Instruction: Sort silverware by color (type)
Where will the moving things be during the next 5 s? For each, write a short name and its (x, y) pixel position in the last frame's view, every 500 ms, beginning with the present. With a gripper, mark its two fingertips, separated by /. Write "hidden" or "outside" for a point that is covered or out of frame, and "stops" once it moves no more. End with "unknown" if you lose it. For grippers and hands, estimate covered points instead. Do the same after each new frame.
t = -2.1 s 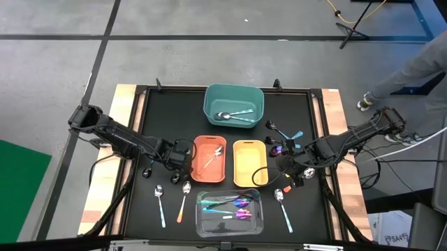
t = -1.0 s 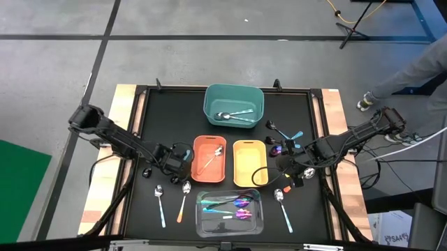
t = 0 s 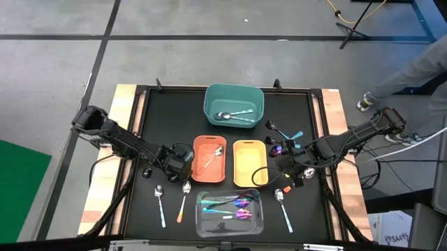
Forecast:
black spoon with blue handle: (179, 167) (190, 158) (201, 149) (212, 139) (235, 152) (249, 161) (249, 162) stops
robot's left gripper: (181, 168)/(181, 169) (173, 162)/(173, 162) (181, 141)/(181, 141) (216, 128)/(216, 128) (237, 146)/(237, 146) (250, 162)/(250, 163) stops

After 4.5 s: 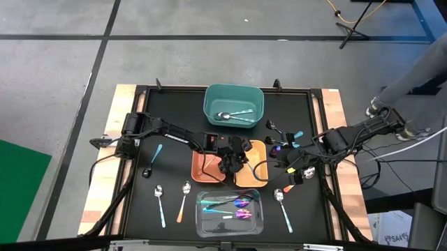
robot's left gripper: (249, 161)/(247, 163) (249, 161)/(247, 163) (251, 162)/(248, 164) (250, 156)/(249, 159) (238, 149)/(236, 153) stops
robot's right gripper: (274, 166)/(273, 159) (274, 166)/(273, 159) (274, 166)/(273, 159) (280, 164)/(279, 157) (280, 153)/(279, 147) (279, 148)/(278, 143) (284, 149)/(283, 144) stops

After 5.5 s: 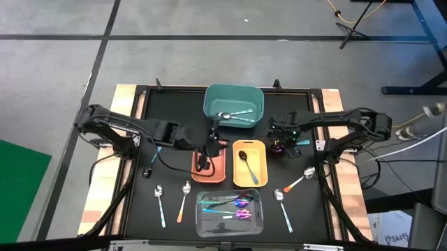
iridescent spoon: (288, 145) (287, 140) (277, 124) (262, 104) (248, 106) (242, 108) (241, 106) (240, 109) (241, 115) (241, 122) (240, 145)
robot's left gripper: (229, 141)/(228, 145) (224, 136)/(223, 140) (226, 135)/(225, 139) (242, 123)/(243, 128) (243, 109)/(245, 112) (242, 105)/(244, 108) (243, 104)/(243, 105) (243, 104)/(243, 105) (243, 105)/(243, 105) (243, 113)/(243, 113) (243, 149)/(243, 149)
robot's right gripper: (284, 147)/(284, 147) (283, 143)/(283, 143) (269, 121)/(269, 121) (259, 101)/(259, 101) (252, 99)/(252, 99) (246, 100)/(246, 100) (246, 101)/(246, 101) (246, 101)/(246, 101) (244, 106)/(245, 102) (248, 121)/(249, 116) (260, 124)/(262, 119)

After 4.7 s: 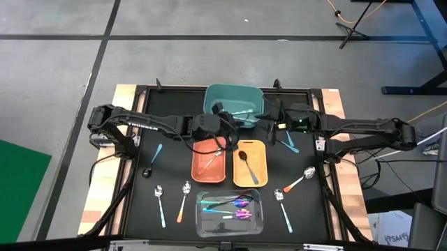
iridescent spoon: (241, 124) (239, 159) (236, 191) (233, 206) (231, 210) (230, 214) (228, 217) stops
robot's left gripper: (244, 124)/(244, 124) (240, 167)/(240, 167) (229, 203)/(229, 203) (223, 216)/(223, 216) (222, 211)/(222, 211) (222, 206)/(222, 207) (222, 205)/(222, 206) (222, 205)/(222, 205) (223, 203)/(223, 204) (223, 195)/(223, 196) (224, 191)/(223, 192)
robot's right gripper: (254, 123)/(255, 117) (263, 127)/(265, 122) (264, 128)/(266, 123) (264, 128)/(266, 123) (264, 128)/(266, 123) (264, 128)/(266, 123) (265, 129)/(267, 124) (270, 132)/(272, 127) (276, 136)/(278, 132) (281, 142)/(283, 137) (280, 142)/(282, 138)

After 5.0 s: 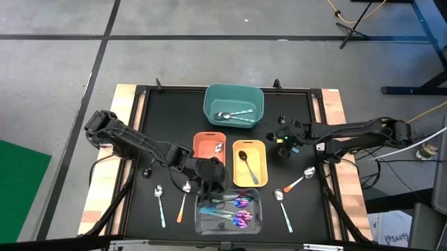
black spoon with blue handle: (281, 142) (281, 142) (281, 142) (281, 142) (282, 143) (279, 144) (270, 147) (261, 151) (251, 154) (248, 158) (249, 161)
robot's left gripper: (224, 191)/(223, 192) (224, 191)/(223, 192) (217, 182)/(217, 183) (193, 160)/(193, 161) (179, 154)/(179, 155) (168, 154)/(168, 155) (164, 157)/(164, 158) stops
robot's right gripper: (280, 142)/(282, 138) (280, 143)/(282, 139) (280, 143)/(281, 141) (280, 143)/(280, 142) (281, 143)/(281, 143) (277, 143)/(277, 143) (272, 141)/(272, 141) (257, 145)/(257, 145) (249, 155)/(249, 155) (246, 158)/(246, 158) (246, 160)/(246, 160)

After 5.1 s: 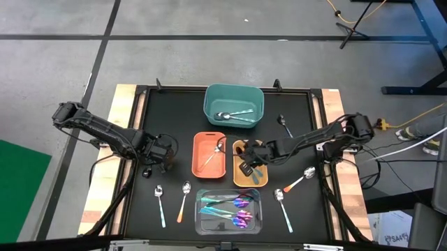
robot's left gripper: (163, 158)/(163, 158) (163, 158)/(163, 158) (163, 158)/(163, 158) (160, 156)/(162, 158) (156, 155)/(159, 158) (156, 156)/(159, 158) (155, 156)/(157, 159) (152, 158)/(153, 161) (151, 161)/(153, 164) (154, 162)/(154, 163) (160, 161)/(160, 161)
robot's right gripper: (246, 160)/(246, 160) (247, 161)/(247, 161) (246, 162)/(247, 160) (246, 163)/(248, 161) (245, 162)/(247, 160) (246, 159)/(248, 157) (247, 158)/(248, 156) (247, 158)/(248, 156) (247, 159)/(248, 157) (248, 163)/(249, 161) (259, 161)/(260, 158)

